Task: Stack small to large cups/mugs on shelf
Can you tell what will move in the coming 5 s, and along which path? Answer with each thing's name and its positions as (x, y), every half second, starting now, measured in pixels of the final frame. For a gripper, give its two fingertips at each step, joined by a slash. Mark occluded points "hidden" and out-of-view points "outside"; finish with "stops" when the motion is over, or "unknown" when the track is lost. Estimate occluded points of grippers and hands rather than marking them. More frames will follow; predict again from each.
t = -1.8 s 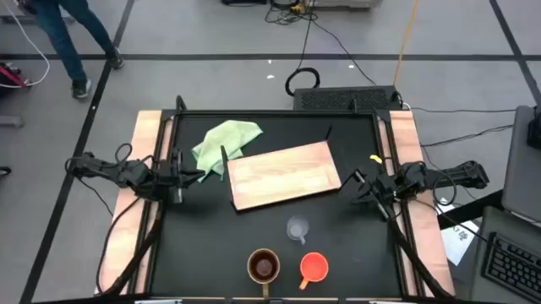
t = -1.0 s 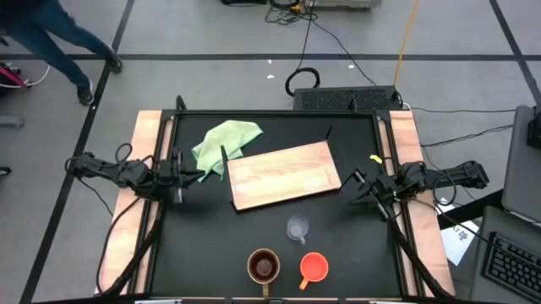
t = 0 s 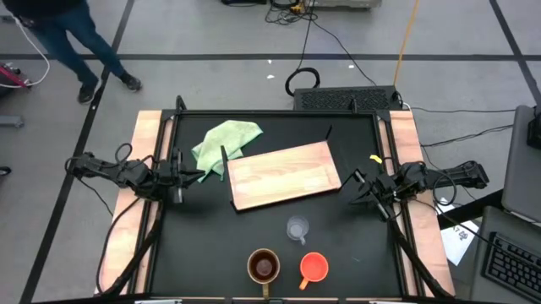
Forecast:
right gripper: (349, 202)/(350, 203) (349, 202)/(350, 203) (349, 202)/(350, 203) (349, 202)/(350, 203) (349, 202)/(350, 203) (354, 199)/(355, 201) (356, 198)/(357, 200) (351, 196)/(352, 198) (345, 194)/(346, 195) (337, 193)/(338, 195) (322, 198)/(323, 200)

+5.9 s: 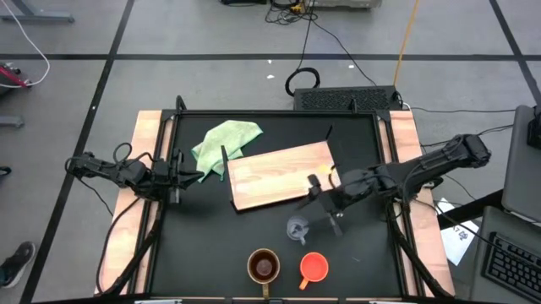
right gripper: (295, 209)/(296, 210) (283, 227)/(284, 228) (271, 245)/(273, 247) (268, 246)/(271, 248) (270, 251)/(281, 260) (269, 252)/(282, 262) (269, 255)/(283, 265) (270, 256)/(283, 265) (271, 258)/(281, 265) (273, 258)/(279, 262) (272, 253)/(277, 257)

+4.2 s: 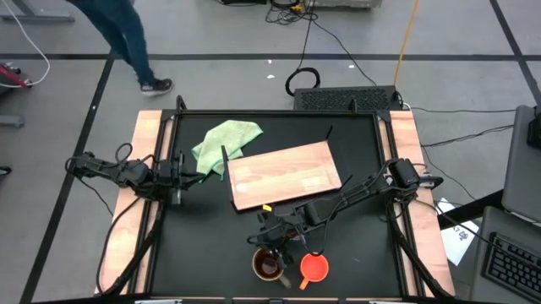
brown ceramic mug: (269, 265) (266, 265) (264, 257) (264, 245) (265, 234) (271, 222) (278, 208) (279, 202) (276, 197) (269, 190) (263, 183)
right gripper: (274, 259)/(280, 263) (273, 257)/(278, 261) (271, 247)/(276, 249) (268, 231)/(273, 233) (264, 217)/(268, 217) (267, 204)/(270, 202) (274, 191)/(275, 188) (275, 184)/(277, 181) (272, 180)/(274, 177) (267, 175)/(270, 173) (263, 171)/(266, 168)

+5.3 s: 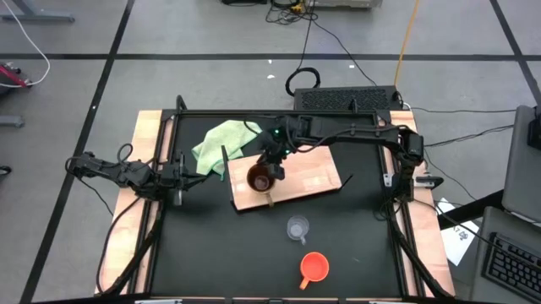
right gripper: (261, 168)/(265, 165) (259, 168)/(262, 165) (259, 169)/(262, 166) (259, 170)/(262, 168) (259, 171)/(262, 168) (257, 170)/(265, 169) (255, 168)/(268, 169) (256, 163)/(271, 166) (276, 161)/(286, 161) (299, 174)/(304, 175) (317, 187)/(320, 189)

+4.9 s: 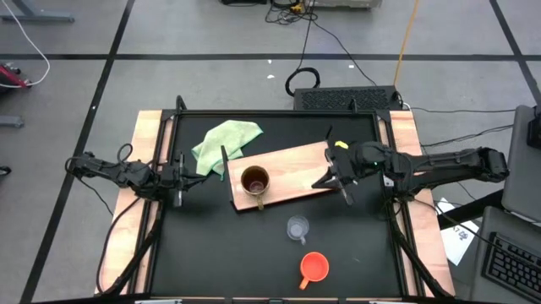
right gripper: (311, 186)/(314, 187) (328, 200)/(331, 203) (327, 218)/(330, 221) (329, 224)/(331, 226) (315, 243)/(318, 246) (311, 258)/(314, 261) (314, 241)/(318, 246) (318, 246)/(327, 257) (317, 251)/(330, 264) (316, 254)/(330, 265) (317, 256)/(329, 266)

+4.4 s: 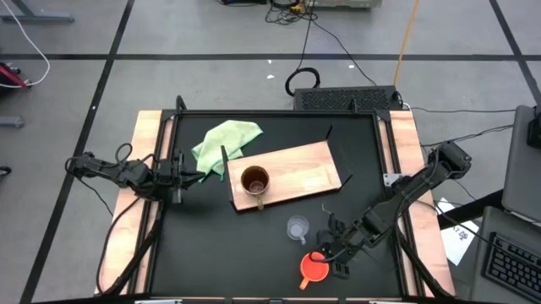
orange mug: (314, 268) (314, 267) (315, 266) (320, 269) (322, 261) (324, 252) (327, 244) (330, 236) (327, 216) (321, 205) (309, 191)
right gripper: (316, 253)/(330, 265) (317, 255)/(330, 266) (317, 258)/(329, 267) (321, 258)/(327, 263) (323, 256)/(328, 259) (326, 246)/(329, 248) (329, 235)/(330, 234) (332, 224)/(331, 221) (331, 203)/(329, 200) (320, 191)/(319, 187) (307, 178)/(306, 174)

